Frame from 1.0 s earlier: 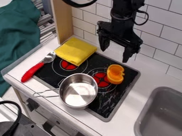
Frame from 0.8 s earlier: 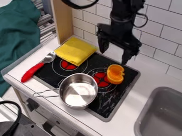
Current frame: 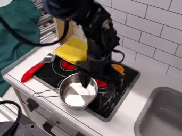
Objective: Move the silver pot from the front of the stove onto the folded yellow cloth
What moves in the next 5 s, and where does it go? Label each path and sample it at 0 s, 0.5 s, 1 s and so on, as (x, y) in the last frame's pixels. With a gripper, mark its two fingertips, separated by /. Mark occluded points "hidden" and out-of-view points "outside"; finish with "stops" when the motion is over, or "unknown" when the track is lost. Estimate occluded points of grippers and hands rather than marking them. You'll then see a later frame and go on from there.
silver pot: (78, 91) (78, 91) (78, 91) (81, 90) (84, 89) (80, 89) (79, 70) (85, 46) (79, 43) (75, 47) (76, 49)
black robot gripper: (85, 88)/(112, 97) (88, 94)/(113, 102) (92, 93)/(116, 101) (94, 95)/(114, 103) (98, 97)/(105, 100) (94, 96)/(99, 99) (93, 78)/(98, 80) (96, 57)/(100, 59) (89, 52)/(92, 55) (85, 55)/(89, 57) (84, 57)/(90, 60)

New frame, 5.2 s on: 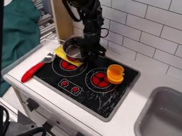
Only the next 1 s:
black robot gripper: (84, 58)/(90, 61) (80, 56)/(97, 64) (84, 53)/(105, 60)

